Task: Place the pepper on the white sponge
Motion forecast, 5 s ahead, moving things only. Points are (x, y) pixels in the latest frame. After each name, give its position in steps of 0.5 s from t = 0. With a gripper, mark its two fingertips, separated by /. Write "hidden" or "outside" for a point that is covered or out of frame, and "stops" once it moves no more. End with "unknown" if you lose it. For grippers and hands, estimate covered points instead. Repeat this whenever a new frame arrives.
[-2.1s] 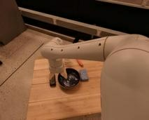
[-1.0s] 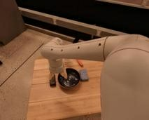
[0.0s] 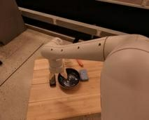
robot's right gripper: (52, 79)/(67, 78) (57, 66)/(70, 64) (62, 54)/(76, 53) (63, 55)/(76, 54) (66, 52)/(79, 50) (72, 53)/(83, 53) (78, 57)/(88, 55) (80, 59)/(91, 57) (79, 58)/(89, 56) (76, 58)/(86, 56) (77, 58)/(87, 55)

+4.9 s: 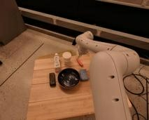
red chili pepper: (79, 62) (79, 62) hidden hidden hidden (81, 59) (81, 61) (81, 64) (82, 68) (83, 71) (83, 73)
robot's right gripper: (77, 58)/(87, 55) (76, 61)/(85, 57) (76, 64)/(85, 60) (77, 63)/(84, 61) (80, 61)/(80, 61) (80, 58)/(80, 58) (80, 62)/(81, 62) (80, 64)/(81, 64) (81, 67)/(82, 67) (82, 71)/(83, 70) (83, 73)/(84, 73)

